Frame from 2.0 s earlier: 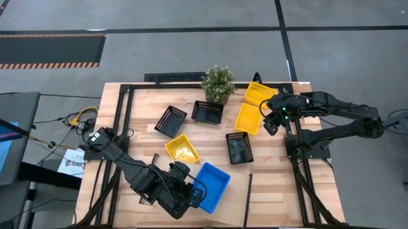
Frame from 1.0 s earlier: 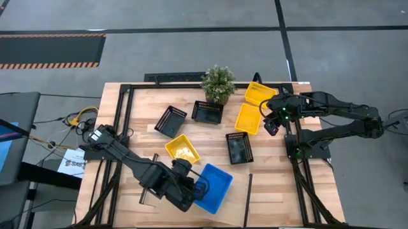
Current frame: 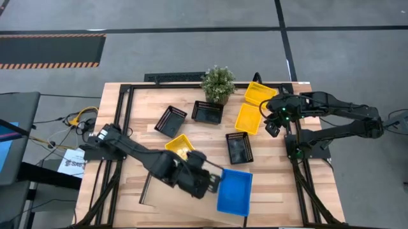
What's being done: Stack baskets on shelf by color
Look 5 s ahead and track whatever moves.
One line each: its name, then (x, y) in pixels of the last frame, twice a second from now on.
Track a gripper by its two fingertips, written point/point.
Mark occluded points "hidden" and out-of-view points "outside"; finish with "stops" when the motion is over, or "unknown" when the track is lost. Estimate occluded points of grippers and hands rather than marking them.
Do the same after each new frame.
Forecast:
black basket: (171, 122) (171, 122) (171, 122) (171, 122) (170, 121) (168, 116) (167, 123) (171, 144) (178, 167) (184, 180) (192, 180)
robot's left gripper: (211, 175)/(211, 175) (196, 120)/(199, 122) (175, 110)/(182, 116) (177, 121)/(184, 126) (173, 125)/(179, 128) (177, 123)/(177, 123) (174, 120)/(174, 120) (183, 162)/(183, 162) (191, 179)/(191, 179) (195, 181)/(195, 181) (197, 182)/(201, 183)

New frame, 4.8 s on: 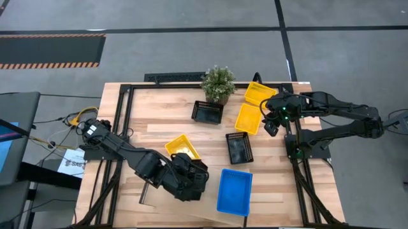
black basket: (207, 113) (207, 113) (207, 113) (207, 113) (207, 113) (207, 113) (206, 112) (204, 117) (200, 131) (197, 144) (194, 158)
robot's left gripper: (196, 181)/(198, 182) (201, 187)/(205, 187) (201, 133)/(205, 135) (187, 96)/(195, 98) (187, 102)/(198, 103) (187, 109)/(197, 109) (190, 113)/(196, 113) (194, 110)/(194, 110) (192, 109)/(192, 109) (195, 123)/(195, 123) (203, 144)/(203, 144)

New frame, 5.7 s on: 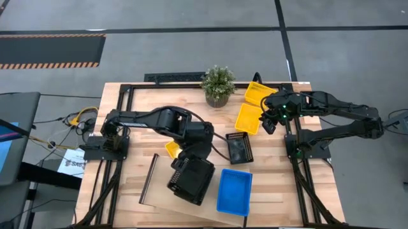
black basket: (189, 177) (192, 182) (193, 184) (194, 183) (194, 183) (194, 183) (194, 183) (194, 183) (194, 183) (191, 187) (191, 187)
yellow basket: (249, 119) (249, 119) (249, 119) (249, 119) (249, 119) (249, 119) (244, 119) (235, 118) (228, 118) stops
robot's left gripper: (200, 159)/(200, 159) (201, 162)/(201, 162) (202, 164)/(202, 164) (202, 164)/(201, 165) (203, 160)/(201, 166) (202, 155)/(200, 161) (208, 155)/(208, 157) (206, 157)/(206, 157) (207, 163)/(207, 163) (203, 161)/(203, 161) (202, 150)/(202, 151)
robot's right gripper: (259, 119)/(262, 115) (259, 119)/(262, 115) (259, 119)/(262, 115) (259, 119)/(262, 115) (258, 113)/(262, 110) (269, 118)/(272, 116) (268, 121)/(269, 121) (242, 122)/(242, 121) (256, 107)/(256, 106) (261, 100)/(262, 100) (269, 93)/(269, 93)

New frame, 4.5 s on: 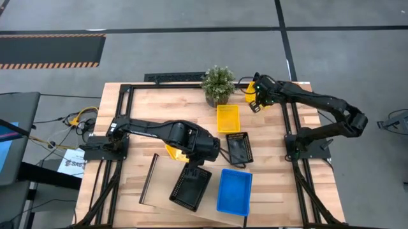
black basket: (239, 148) (239, 148) (239, 148) (239, 149) (239, 150) (239, 153) (239, 153) (239, 153) (239, 153) (241, 153) (247, 153)
yellow basket: (228, 118) (228, 118) (227, 118) (223, 118) (220, 119) (194, 122) stops
yellow basket: (260, 95) (259, 98) (251, 116) (248, 119) (242, 120) (219, 125) stops
robot's left gripper: (203, 161)/(203, 161) (202, 150)/(202, 151) (201, 150)/(201, 150) (202, 147)/(202, 147) (202, 148)/(202, 148) (201, 148)/(201, 148) (220, 141)/(220, 142) (230, 145)/(224, 152) (227, 143)/(222, 149) (232, 145)/(226, 150) (231, 146)/(229, 147)
robot's right gripper: (261, 100)/(262, 100) (269, 93)/(269, 93) (243, 120)/(243, 120) (260, 108)/(260, 108) (254, 116)/(254, 115) (240, 115)/(240, 115) (261, 130)/(262, 130) (267, 137)/(267, 136) stops

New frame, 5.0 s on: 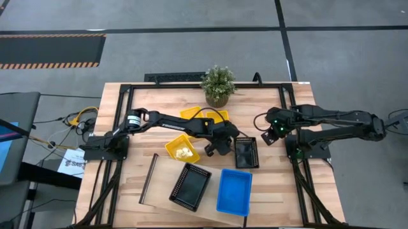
black basket: (247, 153) (247, 153) (247, 153) (247, 153) (241, 154) (233, 155) (227, 156) (224, 156) (222, 156) (212, 155) (215, 149)
robot's left gripper: (231, 146)/(229, 147) (233, 131)/(231, 135) (223, 127)/(219, 134) (222, 128)/(218, 134) (221, 130)/(217, 137) (224, 142)/(220, 150) (214, 144)/(214, 150) (214, 143)/(214, 149) (213, 144)/(214, 150) (214, 146)/(214, 146) (215, 135)/(215, 135)
robot's right gripper: (266, 139)/(267, 138) (268, 144)/(268, 144) (236, 142)/(237, 141) (266, 143)/(267, 142) (241, 145)/(241, 145) (247, 139)/(248, 139) (249, 140)/(249, 139) (249, 140)/(249, 140) (251, 142)/(251, 141) stops

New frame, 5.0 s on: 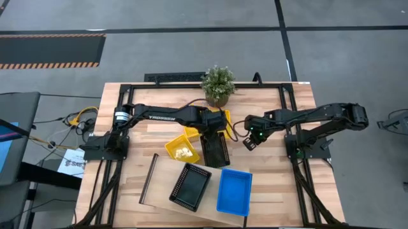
black basket: (215, 149) (211, 135) (192, 151) (185, 168) (185, 183) (186, 185) (191, 187) stops
robot's left gripper: (215, 135)/(215, 135) (213, 119)/(213, 119) (200, 120)/(200, 120) (201, 155)/(201, 155) (200, 168)/(200, 168) (202, 169)/(202, 169) (206, 170)/(205, 171) (205, 167)/(203, 171) (203, 162)/(202, 163) (201, 167)/(201, 167) (186, 171)/(186, 171)
robot's right gripper: (253, 142)/(253, 142) (256, 135)/(256, 134) stops

